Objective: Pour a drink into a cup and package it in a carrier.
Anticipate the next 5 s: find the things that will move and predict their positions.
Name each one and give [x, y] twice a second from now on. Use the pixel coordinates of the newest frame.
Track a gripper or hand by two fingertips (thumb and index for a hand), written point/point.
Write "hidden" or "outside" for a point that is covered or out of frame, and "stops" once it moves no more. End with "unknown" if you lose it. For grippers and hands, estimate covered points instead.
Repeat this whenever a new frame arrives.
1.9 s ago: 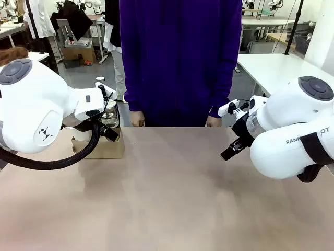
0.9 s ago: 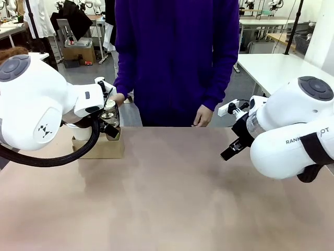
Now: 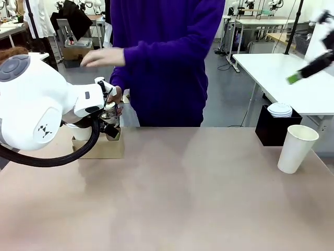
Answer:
white paper cup: [296, 149] [296, 149] [296, 149] [296, 149] [296, 149] [296, 148] [295, 148] [292, 146] [289, 145] stops
glass French press: [110, 114] [110, 114] [110, 114] [110, 114] [110, 114] [110, 114] [110, 114] [110, 114] [110, 110] [115, 91] [120, 72]
hand on the left: [109, 101]/[115, 107] [109, 101]/[115, 107] [109, 102]/[116, 107] [109, 102]/[116, 107] [109, 102]/[116, 107] [109, 102]/[116, 107] [109, 102]/[116, 108] [110, 103]/[116, 108] [111, 99]/[118, 104] [117, 77]/[121, 83] [123, 56]/[124, 62]
hand on the right: [90, 62]/[81, 65] [90, 88]/[79, 86] [95, 90]/[84, 88] [97, 92]/[87, 91] [97, 91]/[88, 89] [99, 94]/[90, 92] [102, 100]/[93, 98] [105, 104]/[95, 103] [106, 100]/[97, 99] [109, 75]/[99, 75] [112, 51]/[102, 51]
robot's right gripper: [297, 75]/[286, 81] outside outside outside [330, 130]/outside [320, 137]/[321, 149] [308, 141]/[309, 152] [299, 139]/[298, 150] [288, 139]/[288, 149] [280, 138]/[280, 147] [280, 138]/[280, 147]

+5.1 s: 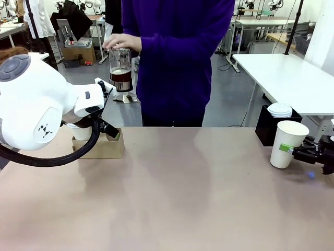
white paper cup: [288, 143] [268, 110] [232, 108] [202, 113] stops
glass French press: [121, 68] [108, 66] [108, 65] [115, 64] [145, 64] [176, 79] [183, 90] [180, 89] [184, 86] [186, 86] [187, 86]
hand on the left: [124, 51]/[124, 58] [111, 48]/[109, 55] [110, 47]/[107, 54] [116, 46]/[113, 53] [138, 44]/[137, 54] [170, 61]/[167, 68] [186, 71]/[181, 77] [194, 72]/[185, 78] [200, 68]/[191, 74] [200, 65]/[195, 73] [201, 66]/[196, 74]
hand on the right: [113, 46]/[103, 47] [101, 42]/[91, 43] [100, 41]/[89, 42] [107, 39]/[98, 41] [134, 30]/[134, 38] [168, 48]/[181, 52] [184, 63]/[198, 72] [187, 65]/[201, 80] [193, 64]/[207, 79] [196, 64]/[210, 79] [197, 64]/[211, 79]
robot's right gripper: [281, 137]/[281, 146] [274, 105]/[270, 113] [210, 93]/[204, 99] [200, 109]/[194, 115] stops

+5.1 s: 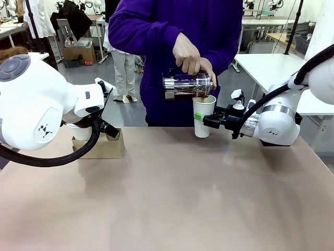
glass French press: [187, 86] [187, 87] [184, 90] [182, 93] hidden hidden hidden hidden hidden hidden hidden
hand on the left: [201, 66]/[196, 74] [200, 67]/[195, 75] [192, 70]/[185, 78] [169, 76]/[167, 84] [146, 84]/[144, 91] [123, 92]/[120, 98] [109, 103]/[106, 109] [132, 125]/[129, 129] [146, 124]/[143, 128] [167, 116]/[167, 122] [183, 109]/[184, 126]
hand on the right: [197, 64]/[211, 79] [195, 65]/[210, 80] [187, 62]/[203, 76] [171, 61]/[180, 69] [149, 71]/[153, 74] [127, 80]/[126, 79] [128, 90]/[124, 88] [213, 97]/[218, 102] [262, 94]/[275, 90] outside [258, 75]/[267, 81]

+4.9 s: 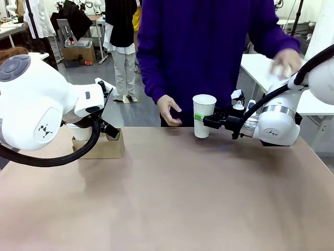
white paper cup: [204, 115] [203, 116] [203, 116] [203, 116] [203, 117] [204, 117] [204, 117] [204, 117] [205, 106] [208, 80] [213, 64]
glass French press: hidden hidden hidden hidden hidden hidden hidden hidden hidden [151, 105] [174, 97]
white plastic lid: [277, 76] [205, 96] [206, 99] [206, 99] [206, 100] [206, 100] [206, 100] [206, 100] [207, 88] [210, 57] [215, 37]
hand on the left: [181, 110]/[181, 123] [194, 106]/[196, 138] [195, 107]/[198, 140] [194, 109]/[198, 140] [194, 111]/[198, 140] [185, 113]/[187, 138] [142, 117]/[142, 128] [113, 112]/[111, 118] [114, 103]/[112, 110] [138, 89]/[135, 97] [168, 79]/[165, 87]
hand on the right: [272, 72]/[283, 76] [201, 87]/[199, 99] [194, 95]/[201, 105] [192, 97]/[198, 106] [191, 99]/[196, 106] [192, 99]/[197, 106] [205, 103]/[208, 109] [213, 108]/[215, 113] [218, 112]/[220, 117] [222, 117]/[223, 121] outside
robot's right gripper: [201, 110]/[195, 116] [201, 110]/[195, 116] [202, 110]/[196, 116] [202, 110]/[196, 116] [201, 111]/[195, 116] [201, 111]/[195, 116] [201, 111]/[195, 116] [201, 111]/[195, 116] [201, 110]/[195, 115] [204, 77]/[197, 82] [210, 48]/[204, 52]

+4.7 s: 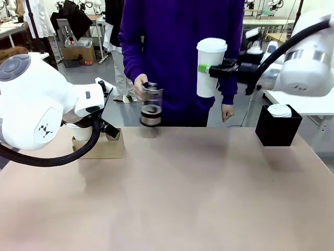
white paper cup: [210, 69] [214, 61] [219, 52] stops
glass French press: [151, 105] [189, 92] [226, 78] [245, 65] hidden hidden [294, 60] [296, 62] stops
white plastic lid: [212, 44] [217, 33] [222, 21] stops
hand on the left: [148, 84]/[144, 92] [181, 77]/[179, 84] [214, 70]/[214, 77] [239, 64]/[237, 69] outside outside outside outside outside outside outside
hand on the right: [224, 118]/[224, 122] outside outside outside outside outside outside outside outside outside [250, 75]/[260, 75]
robot's left gripper: [117, 135]/[99, 124] [117, 135]/[99, 124] [117, 135]/[99, 124] [117, 135]/[99, 124] [114, 124]/[94, 113] [106, 87]/[81, 81] [101, 95]/[76, 92] [96, 105]/[81, 105] [95, 107]/[81, 107] [91, 107]/[90, 107] [91, 107]/[91, 107]
robot's right gripper: [207, 62]/[199, 66] [213, 45]/[207, 49] stops

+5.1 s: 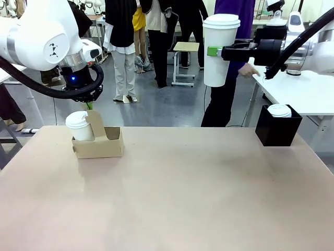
white paper cup: [219, 52] [219, 52] [219, 52] [219, 52] [219, 52] [219, 52] [227, 57] [233, 64] [233, 82] [233, 99] [233, 113]
white plastic lid: [222, 21] [222, 21] [222, 21] [222, 21] [222, 21] [222, 21] [229, 26] [235, 35] [236, 55] [237, 75] [237, 90]
cardboard cup carrier: [98, 138] [111, 125] [143, 141] [175, 156] [178, 171] stops
white lidded paper cup: [82, 131] [92, 118] [124, 133] [156, 148] [161, 164] stops
hand on the left: outside [207, 71]/[205, 75] [178, 73]/[176, 78] [149, 76]/[148, 82] outside [144, 89]/[142, 94] [132, 101]/[132, 106] [124, 111]/[124, 117] [129, 116]/[128, 122] [134, 121]/[132, 126] [138, 125]/[135, 130]
hand on the right: [250, 75]/[260, 75] [230, 73]/[229, 78] outside outside outside [199, 96]/[200, 100] [192, 99]/[193, 103] [188, 102]/[189, 106] [194, 106]/[195, 111] [200, 111]/[200, 115] [205, 115]/[205, 119]
robot's left gripper: [91, 107]/[91, 107] [101, 91]/[101, 91] [139, 92]/[138, 92] [173, 117]/[172, 117] [178, 136]/[178, 136] [180, 138]/[180, 138] [194, 133]/[167, 132] [185, 118]/[154, 116] [134, 113]/[110, 106] [107, 124]/[94, 114] [112, 126]/[99, 116]
robot's right gripper: [213, 46]/[208, 50] [213, 46]/[208, 50] [213, 45]/[208, 50] [213, 46]/[208, 50] [213, 46]/[208, 50] [213, 46]/[208, 50] [213, 46]/[208, 50] [232, 58]/[233, 58] [241, 74]/[251, 75] [228, 101]/[236, 109] [224, 106]/[231, 115]

